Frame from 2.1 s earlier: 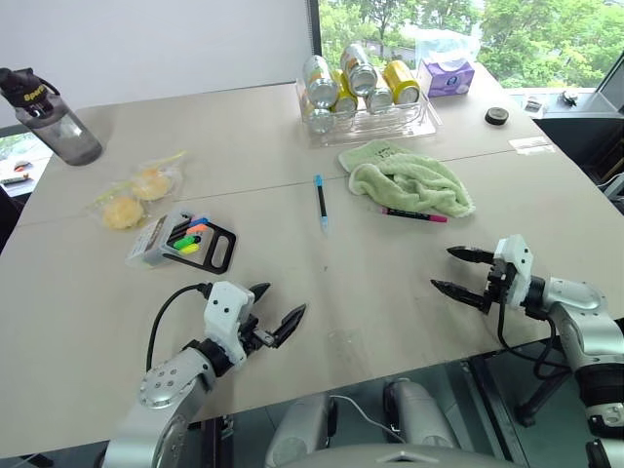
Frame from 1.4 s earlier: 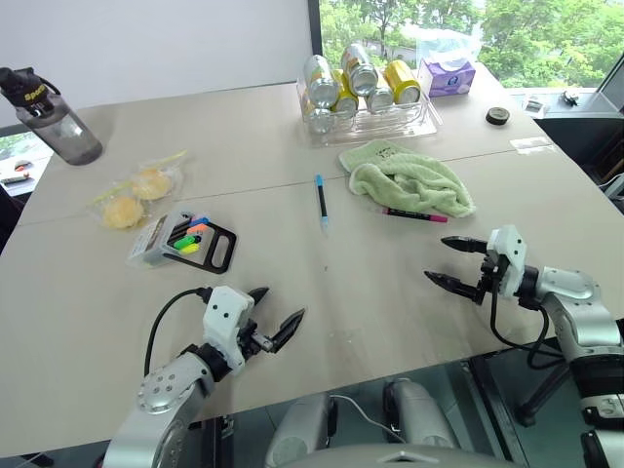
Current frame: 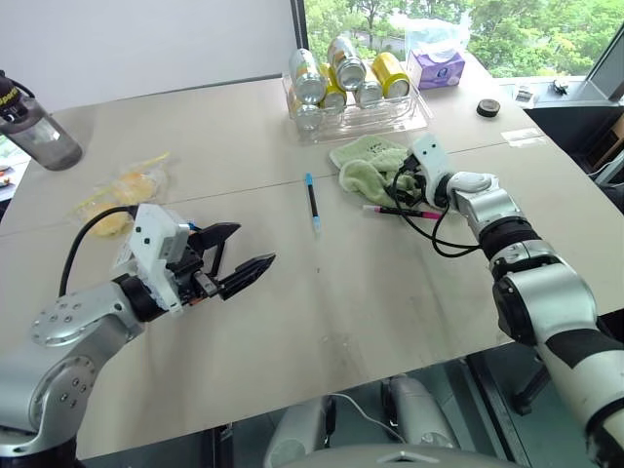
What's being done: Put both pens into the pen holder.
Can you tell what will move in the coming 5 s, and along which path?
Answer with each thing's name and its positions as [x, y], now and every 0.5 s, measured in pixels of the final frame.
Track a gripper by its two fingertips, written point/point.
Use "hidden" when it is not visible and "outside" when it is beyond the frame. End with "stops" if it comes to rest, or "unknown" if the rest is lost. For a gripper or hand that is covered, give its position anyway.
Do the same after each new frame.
green towel: [396, 176] [394, 175] [478, 138] [505, 189] [504, 189] [510, 190] [510, 190] [511, 191] [515, 193] stops
pink and black pen: [401, 212] [401, 212] [403, 212] [400, 212] [399, 212] [402, 211] [398, 205] [355, 207] [310, 214] [266, 216] [226, 218]
left gripper: [241, 225]/[276, 254] [243, 225]/[280, 254] [263, 199]/[297, 232] [278, 195]/[309, 229] [277, 213]/[305, 248] [264, 237]/[286, 276] [276, 220]/[302, 251] [313, 200]/[336, 205] [310, 196]/[326, 197] [279, 189]/[291, 193] [248, 185]/[257, 191]
right gripper: [400, 168]/[383, 190] [400, 175]/[395, 179] [492, 111]/[490, 119] [510, 146]/[504, 155] [470, 152]/[441, 173] [410, 200]/[395, 220] [405, 207]/[401, 213] [363, 213]/[360, 219] [358, 213]/[354, 226] [381, 202]/[376, 227] [400, 190]/[394, 225]

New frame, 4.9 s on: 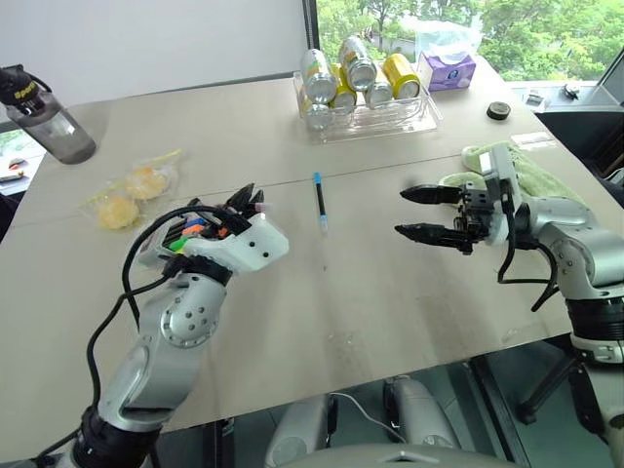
green towel: [518, 193] [519, 193] [518, 193] [518, 193] [518, 193] [517, 193] [512, 193] [507, 192] stops
pink and black pen: [230, 217] [211, 222] [196, 224] [182, 231] [177, 234] [177, 234] [173, 235] [168, 237] stops
blue and black pen: [321, 202] [322, 202] [321, 202] [321, 202] [321, 202] [320, 202] [318, 202] [314, 203] [309, 198] [302, 184] [286, 185]
left gripper: [253, 183]/[262, 190] [227, 190]/[237, 197] [212, 195]/[221, 202] [195, 200]/[208, 209] [167, 192]/[226, 235] [183, 201]/[246, 238] [230, 236]/[273, 260] [228, 263]/[265, 292] [216, 240]/[252, 261] [247, 198]/[271, 200] [271, 162]/[281, 158]
right gripper: [400, 193]/[394, 227] [399, 179]/[395, 215] [395, 176]/[392, 213] [397, 171]/[392, 208] [398, 170]/[392, 206] [394, 171]/[385, 207] [365, 184]/[350, 213] [325, 207]/[309, 221] [315, 208]/[306, 215] [316, 196]/[309, 203] [309, 199]/[304, 206]

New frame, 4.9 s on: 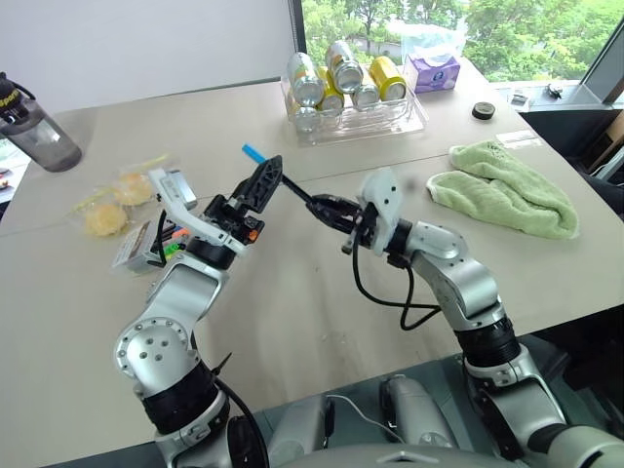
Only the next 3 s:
green towel: [503, 192] [505, 192] [513, 194] [514, 194] [522, 197] stops
blue and black pen: [289, 183] [276, 194] [241, 167] [207, 201] [193, 215] [189, 225] hidden
left gripper: [270, 161]/[281, 156] [277, 167]/[283, 164] [253, 146]/[262, 150] [222, 178]/[229, 175] [206, 191]/[212, 189] [189, 189]/[225, 219] [195, 193]/[246, 225]
right gripper: [310, 197]/[305, 204] [302, 208]/[297, 216] [368, 185]/[354, 213] [400, 182]/[401, 214] stops

